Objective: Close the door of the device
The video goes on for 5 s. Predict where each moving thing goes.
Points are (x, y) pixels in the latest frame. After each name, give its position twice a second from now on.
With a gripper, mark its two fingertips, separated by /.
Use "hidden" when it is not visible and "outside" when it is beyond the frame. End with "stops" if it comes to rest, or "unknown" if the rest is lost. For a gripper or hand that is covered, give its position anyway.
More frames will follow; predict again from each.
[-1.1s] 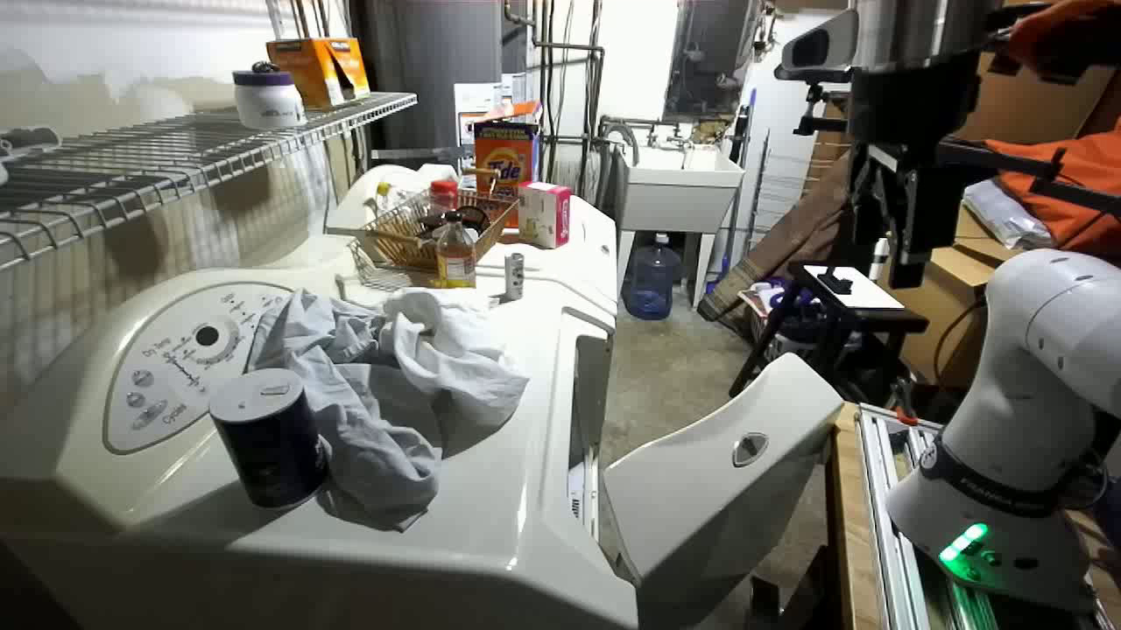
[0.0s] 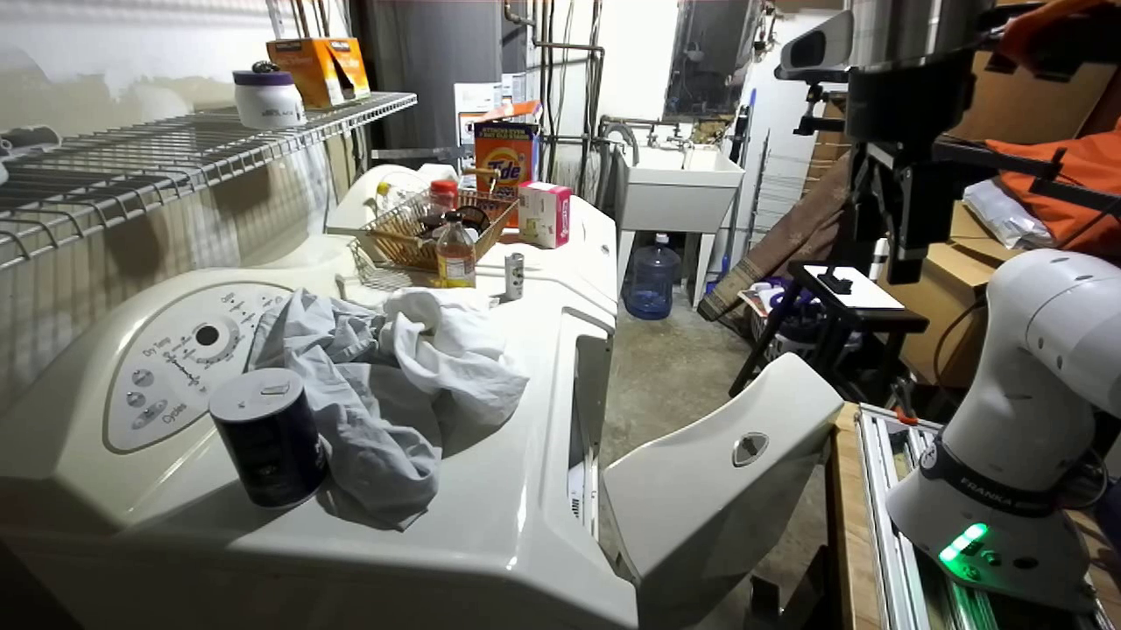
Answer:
white dryer door: (718, 493) (718, 493) (718, 493) (718, 493) (718, 493) (718, 493) (718, 493) (695, 485) (667, 475) (641, 464) (629, 459)
gripper: (868, 241)/(900, 280) (877, 232)/(890, 254) (836, 256)/(841, 274) (791, 300)/(791, 315) (786, 304)/(787, 322) (803, 353)/(800, 374) (810, 380)/(799, 403) (768, 371)/(759, 400) (708, 356)/(703, 386) (683, 352)/(680, 383) (672, 349)/(671, 380)

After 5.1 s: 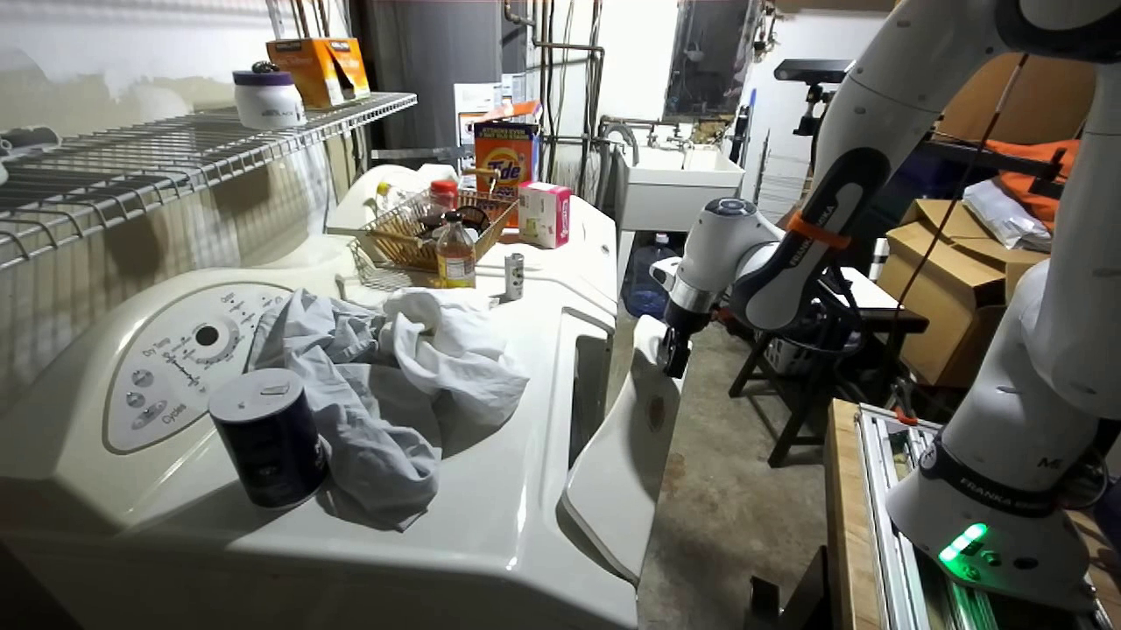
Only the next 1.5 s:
white dryer door: (627, 459) (615, 456) (602, 453) (594, 452)
gripper: (666, 348)/(666, 379) (619, 348)/(620, 379) (587, 351)/(594, 381) (585, 351)/(595, 380)

